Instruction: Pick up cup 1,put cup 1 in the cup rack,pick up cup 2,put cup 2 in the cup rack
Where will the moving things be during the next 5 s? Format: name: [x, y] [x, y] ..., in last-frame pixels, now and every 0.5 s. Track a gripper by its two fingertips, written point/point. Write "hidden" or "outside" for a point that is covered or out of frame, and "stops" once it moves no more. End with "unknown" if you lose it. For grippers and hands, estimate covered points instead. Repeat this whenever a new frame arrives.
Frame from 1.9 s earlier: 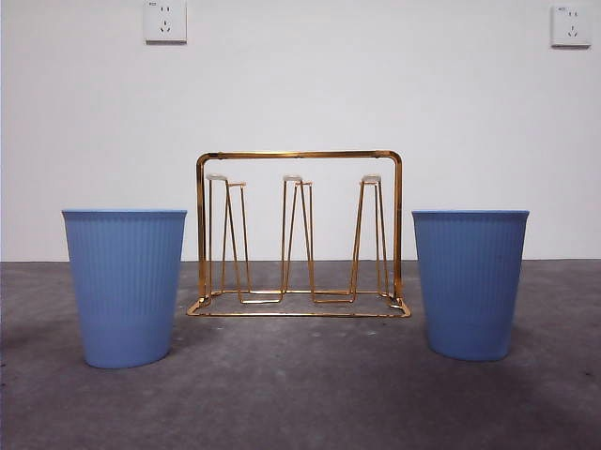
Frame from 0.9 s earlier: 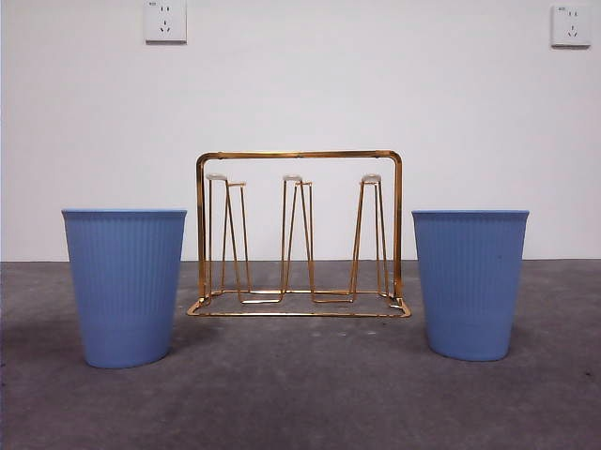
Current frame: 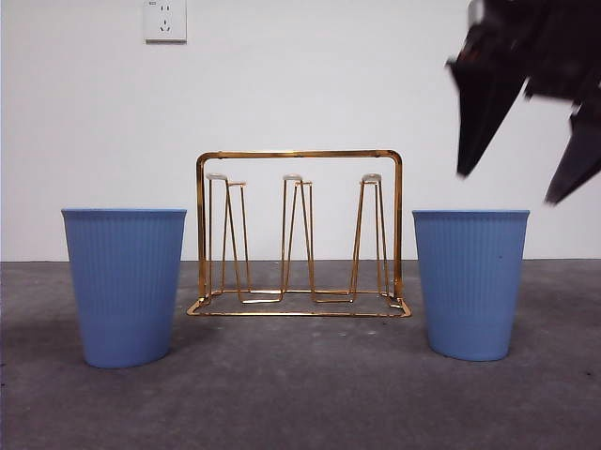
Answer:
blue ribbed plastic cup: [470, 280] [469, 279] [465, 205] hidden hidden hidden hidden hidden hidden hidden hidden
right gripper: [462, 176]/[548, 203] [489, 245]/[520, 257] [512, 171]/[522, 174] outside outside outside outside outside outside outside outside

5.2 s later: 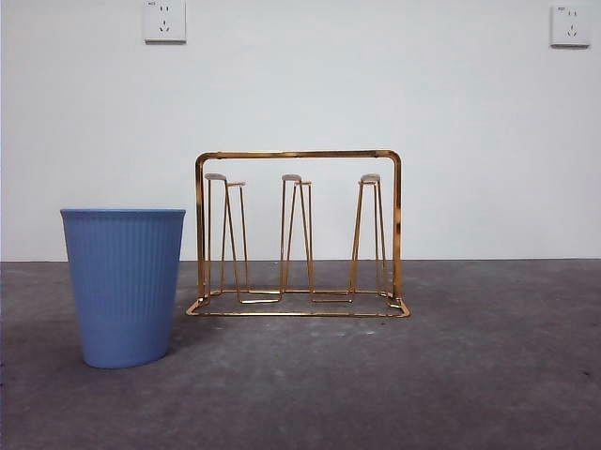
blue ribbed plastic cup: hidden [340, 7] [377, 75] [379, 130] [380, 182] [376, 214] [371, 226] [379, 229] [366, 227] stops
left gripper: outside outside [350, 77]/[412, 57] [355, 127]/[414, 117] [357, 174]/[417, 172] [351, 206]/[411, 207] [346, 217]/[407, 221] [343, 232]/[419, 233] [332, 282]/[416, 283] [315, 211]/[405, 187] [295, 64]/[362, 0]

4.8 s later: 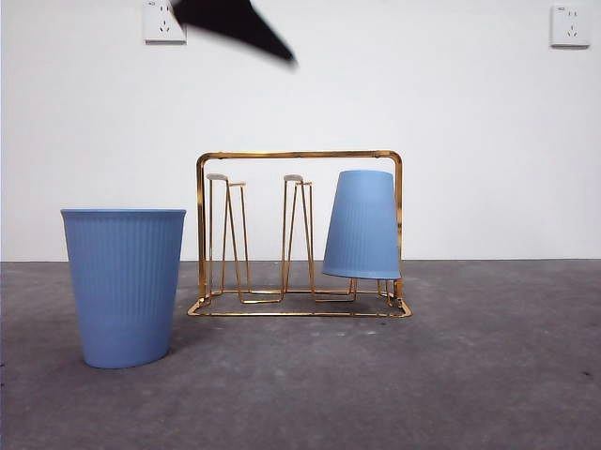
right gripper: outside outside [149, 178]/[223, 207] [169, 247]/[200, 257] outside outside outside outside outside outside outside

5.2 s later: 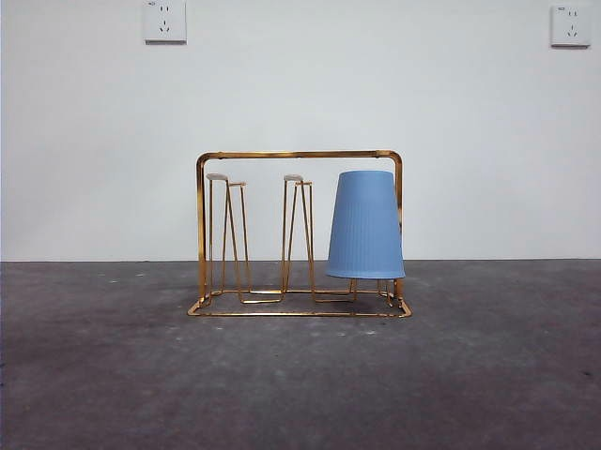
blue ribbed plastic cup: hidden hidden hidden [181, 52] [212, 112] [223, 148] [223, 180] [221, 211] [217, 224] stops
left gripper: outside outside outside [159, 64]/[230, 63] [191, 126]/[257, 126] [198, 159]/[265, 163] [198, 192]/[264, 198] [195, 222]/[262, 232] [191, 234]/[258, 246] [185, 246]/[255, 257] [173, 268]/[245, 277]

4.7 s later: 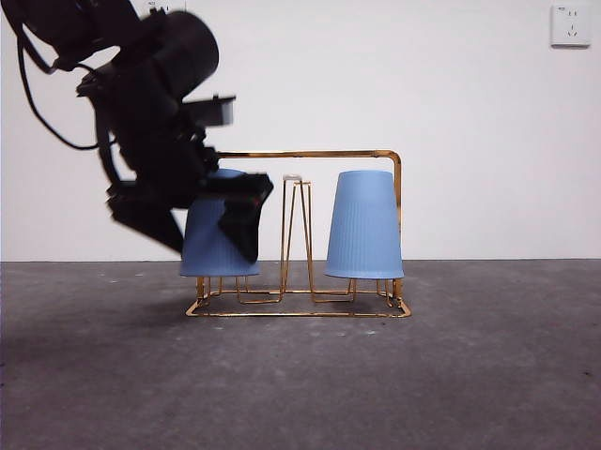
left gripper: [183, 253]/[254, 262] [166, 277]/[239, 287] [139, 262]/[215, 266] [101, 146]/[179, 106] outside outside outside outside outside outside outside

